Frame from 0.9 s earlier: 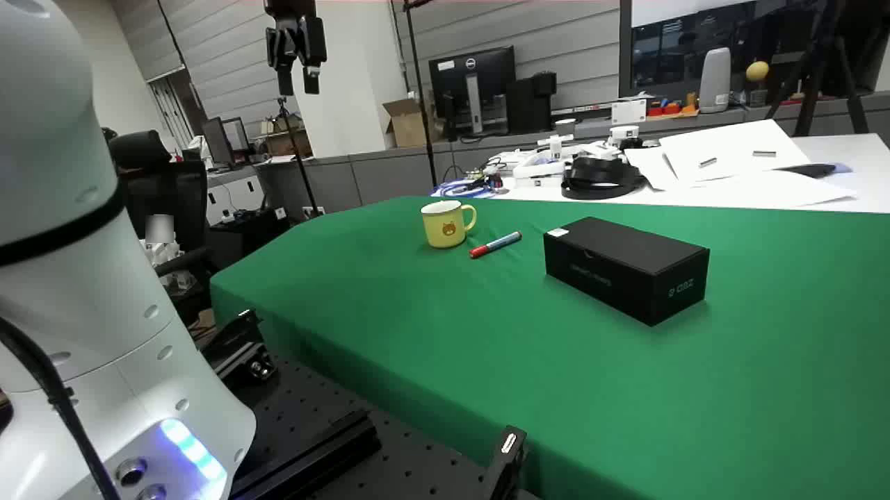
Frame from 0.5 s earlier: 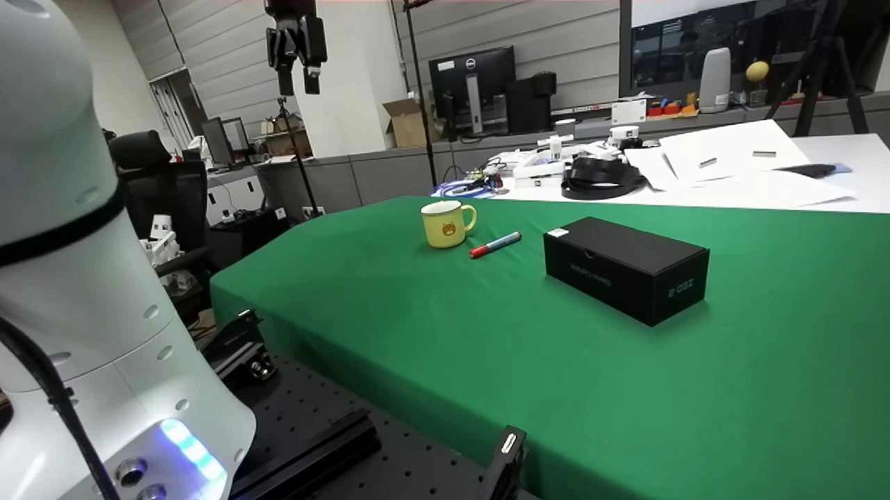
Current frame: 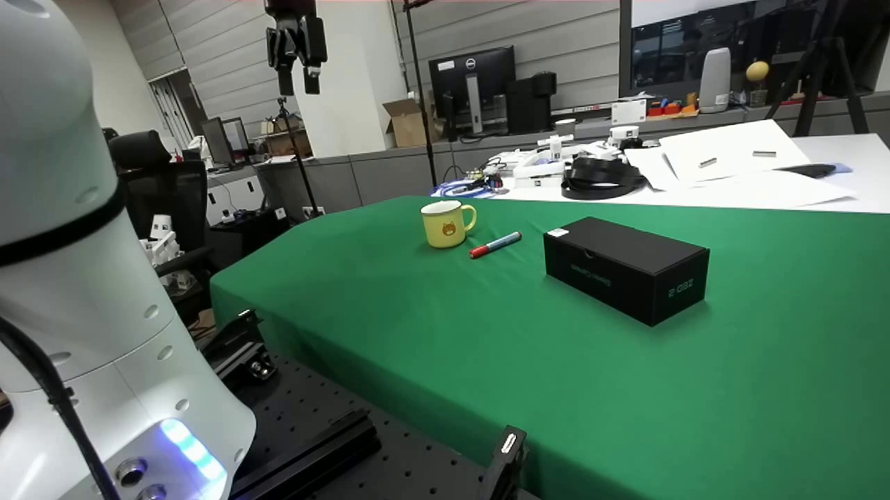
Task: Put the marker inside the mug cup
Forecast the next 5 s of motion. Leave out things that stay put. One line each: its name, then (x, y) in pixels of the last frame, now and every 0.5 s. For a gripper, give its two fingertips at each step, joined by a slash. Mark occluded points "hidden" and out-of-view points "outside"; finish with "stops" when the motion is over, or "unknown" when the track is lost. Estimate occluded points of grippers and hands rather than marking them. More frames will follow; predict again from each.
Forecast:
gripper: (313, 94)/(289, 95) (355, 90)/(330, 93) (426, 108)/(401, 109) (485, 117)/(459, 116) (494, 119)/(469, 117) (498, 138)/(473, 135) (508, 188)/(483, 182) (504, 222)/(478, 215) (504, 235)/(477, 227) (504, 245)/(480, 238) (498, 250)/(488, 247)

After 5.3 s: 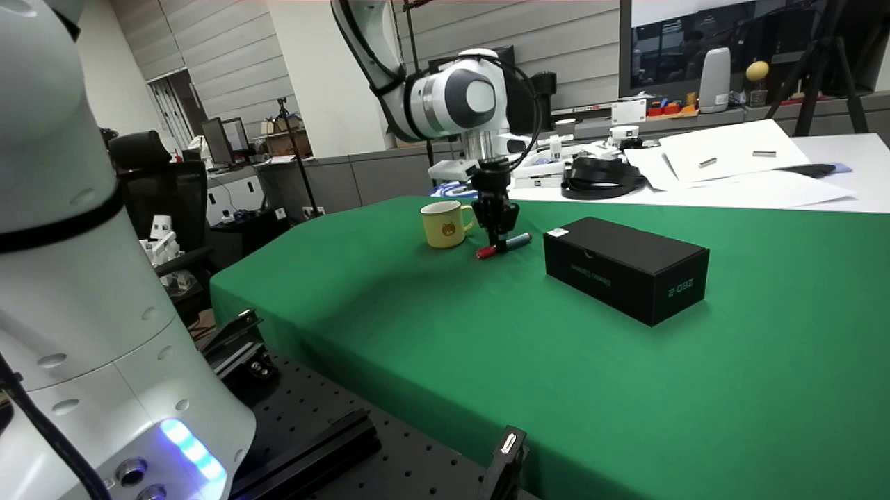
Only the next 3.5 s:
red-capped marker: (503, 246) (488, 220) (465, 204) (440, 193) (433, 196) (435, 206) (437, 217) (439, 219)
gripper: (502, 249)/(497, 247) (488, 228)/(485, 227) (458, 194)/(458, 194) (430, 188)/(432, 188) (417, 178)/(419, 177) (418, 187)/(421, 187) (418, 199)/(421, 198) (416, 168)/(425, 165)

